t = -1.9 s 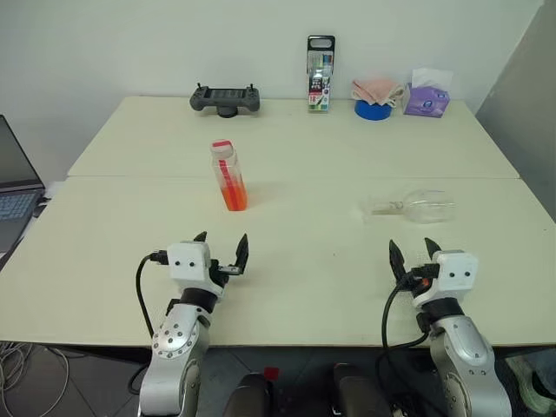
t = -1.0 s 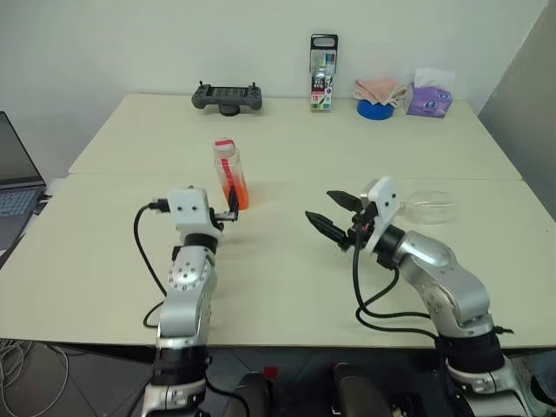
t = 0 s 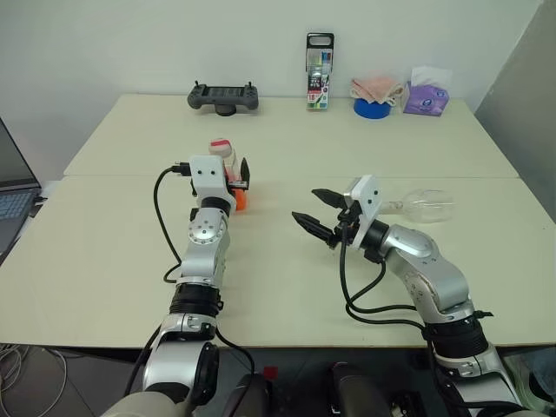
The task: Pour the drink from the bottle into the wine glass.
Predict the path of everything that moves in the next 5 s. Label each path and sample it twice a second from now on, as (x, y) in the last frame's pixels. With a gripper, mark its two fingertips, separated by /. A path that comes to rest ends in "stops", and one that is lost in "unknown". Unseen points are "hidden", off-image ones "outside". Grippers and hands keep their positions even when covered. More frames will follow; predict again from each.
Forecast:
clear bottle of orange drink: (229, 176) (229, 176) (268, 201) (307, 226) (315, 233) (324, 240) (341, 261) (338, 250) (332, 239) (326, 234) (325, 233)
bottle cap with red stripe: (222, 147) (222, 147) (265, 171) (308, 197) (318, 204) (329, 210) (349, 232) (347, 223) (338, 209) (331, 205) (330, 205)
left gripper: (206, 159)/(244, 157) (209, 155)/(248, 154) (263, 178)/(288, 184) (314, 202)/(329, 215) (324, 210)/(338, 224) (334, 218)/(348, 234) (360, 234)/(371, 262) (353, 226)/(364, 251) (341, 216)/(354, 234) (334, 211)/(348, 228) (333, 210)/(347, 226)
right gripper: (291, 212)/(312, 190) (292, 212)/(313, 190) (311, 206)/(331, 184) (322, 204)/(341, 182) (318, 210)/(334, 189) (315, 215)/(327, 196) (331, 245)/(330, 219) (328, 248)/(327, 208) (318, 212)/(342, 183) (317, 194)/(347, 177) (307, 209)/(341, 188)

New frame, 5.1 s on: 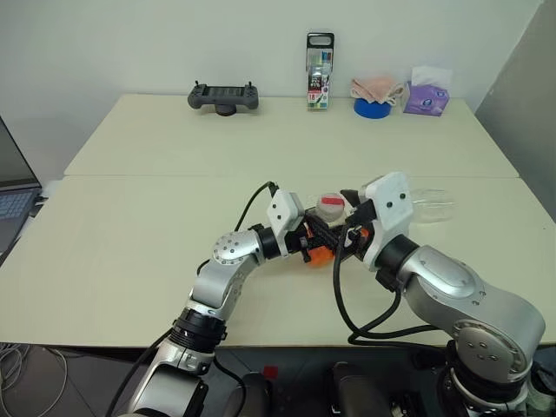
clear bottle of orange drink: (325, 233) (324, 229) (322, 226) (321, 224) (327, 241) (335, 250) (335, 244) (333, 232) (330, 231) (330, 230) (340, 238)
bottle cap with red stripe: (330, 205) (329, 203) (328, 200) (327, 198) (334, 215) (344, 224) (344, 217) (338, 204) (335, 203) (337, 203) (348, 213)
left gripper: (333, 209)/(347, 226) (331, 206)/(345, 223) (329, 203)/(343, 219) (328, 201)/(342, 217) (338, 218)/(351, 237) (351, 225)/(363, 250) (347, 221)/(360, 242) (342, 211)/(355, 229) (339, 210)/(353, 227) (339, 209)/(353, 225) (352, 215)/(366, 236)
right gripper: (305, 214)/(340, 191) (307, 209)/(339, 188) (310, 203)/(338, 187) (312, 199)/(334, 187) (322, 222)/(335, 202) (333, 237)/(336, 207) (320, 223)/(337, 186) (322, 211)/(348, 182) (315, 210)/(343, 185) (317, 201)/(337, 186) (330, 216)/(341, 197)

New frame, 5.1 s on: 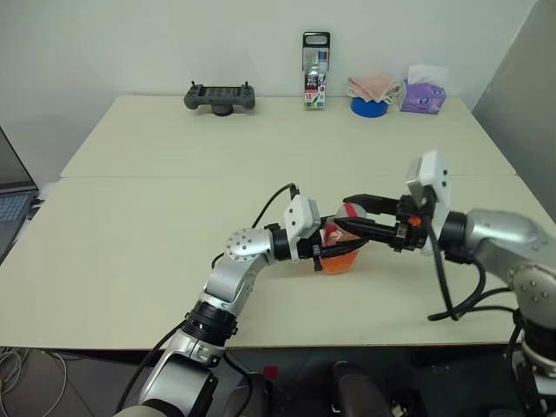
clear bottle of orange drink: (342, 241) (345, 241) (342, 237) (338, 234) (336, 230) (336, 230) (333, 229) (327, 216) (301, 191) (236, 175) (188, 174)
bottle cap with red stripe: (351, 215) (354, 219) (350, 211) (347, 208) (344, 203) (347, 200) (375, 197) (447, 237) (447, 244) (451, 247) (453, 248)
left gripper: (355, 217)/(369, 239) (357, 217)/(371, 239) (353, 213)/(367, 234) (348, 211)/(362, 231) (345, 208)/(358, 227) (345, 208)/(359, 227) (342, 206)/(357, 224) (334, 194)/(350, 208) (303, 171)/(321, 178) (226, 156)/(249, 157) (172, 157)/(200, 155)
right gripper: (333, 220)/(342, 200) (323, 250)/(322, 200) (323, 237)/(328, 188) (332, 212)/(354, 173) (323, 200)/(358, 173) (328, 199)/(355, 178) (358, 192)/(376, 182) (439, 233)/(457, 231) (422, 222)/(463, 222) (324, 211)/(357, 189) (254, 219)/(279, 187)

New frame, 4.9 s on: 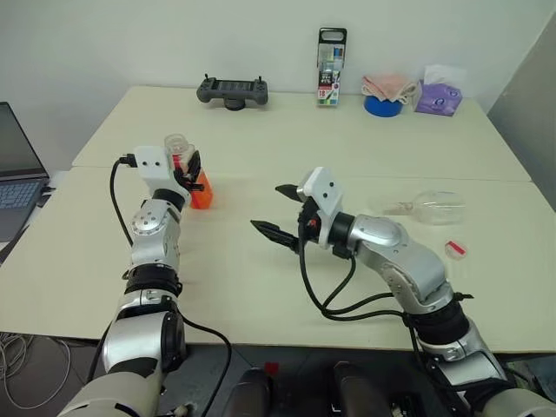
clear bottle of orange drink: (189, 173) (181, 177) (181, 177) (177, 179) (173, 180) (170, 181) (166, 182) (166, 182) (166, 182) (169, 181) (171, 180)
bottle cap with red stripe: (455, 249) (447, 245) hidden hidden hidden (431, 238) (429, 236) (429, 236) (429, 236) (432, 238) (434, 239)
clear wine glass: (422, 208) (414, 206) (414, 206) (408, 205) (401, 203) (384, 193) (303, 139) (275, 189) (277, 189) (280, 189) (281, 189)
left gripper: (172, 152)/(197, 150) (170, 175)/(211, 175) (160, 209)/(202, 209) (211, 216)/(245, 227) (261, 222)/(288, 245) (282, 227)/(305, 257) (248, 226)/(274, 251) (226, 229)/(255, 249) (225, 223)/(255, 242) (161, 212)/(200, 214) (145, 182)/(186, 180)
right gripper: (250, 221)/(275, 188) (267, 213)/(292, 183) (302, 208)/(328, 185) (330, 200)/(347, 194) (358, 192)/(365, 202) (366, 186)/(367, 198) (295, 158)/(307, 155) (270, 205)/(281, 203) (268, 218)/(287, 207) (347, 211)/(361, 189) (355, 172)/(366, 145)

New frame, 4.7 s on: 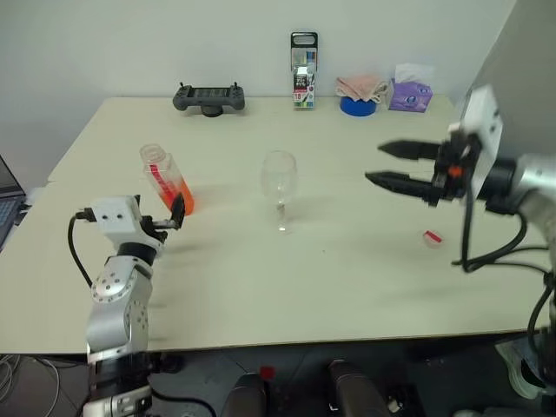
clear bottle of orange drink: (169, 181) (172, 179) (175, 178) (204, 162) (233, 146) (248, 136) (247, 134) (249, 132) (248, 129) (246, 125) (245, 120)
left gripper: (138, 195)/(180, 192) (149, 174)/(189, 173) (158, 156)/(197, 155) (197, 139)/(230, 146) (236, 122)/(263, 138) (262, 111)/(280, 135) (271, 111)/(276, 139) (277, 112)/(273, 142) (277, 115)/(270, 144) (277, 115)/(268, 143) (277, 112)/(265, 140)
right gripper: (365, 175)/(378, 147) (348, 171)/(358, 143) (335, 174)/(343, 146) (344, 179)/(357, 154) (353, 184)/(370, 161) (357, 186)/(378, 166) (351, 195)/(370, 174) (342, 208)/(362, 181) (340, 205)/(368, 172) stops

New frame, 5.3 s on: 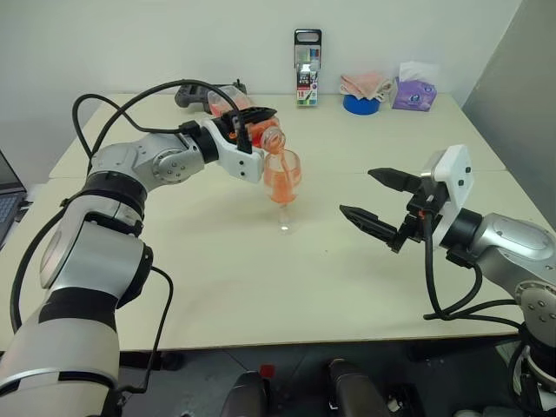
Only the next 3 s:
clear bottle of orange drink: (244, 117) (242, 116) (240, 112) (238, 109) (197, 136) (172, 180) (172, 181)
left gripper: (277, 110)/(265, 138) (274, 109)/(263, 137) (267, 96)/(264, 125) (258, 83)/(266, 113) (192, 115)/(216, 126) (156, 158)/(182, 156) (150, 174)/(188, 173)
right gripper: (339, 206)/(367, 171) (338, 207)/(366, 171) (335, 203)/(362, 166) (331, 197)/(358, 160) (308, 182)/(330, 140) (284, 182)/(299, 137) (286, 183)/(301, 138)

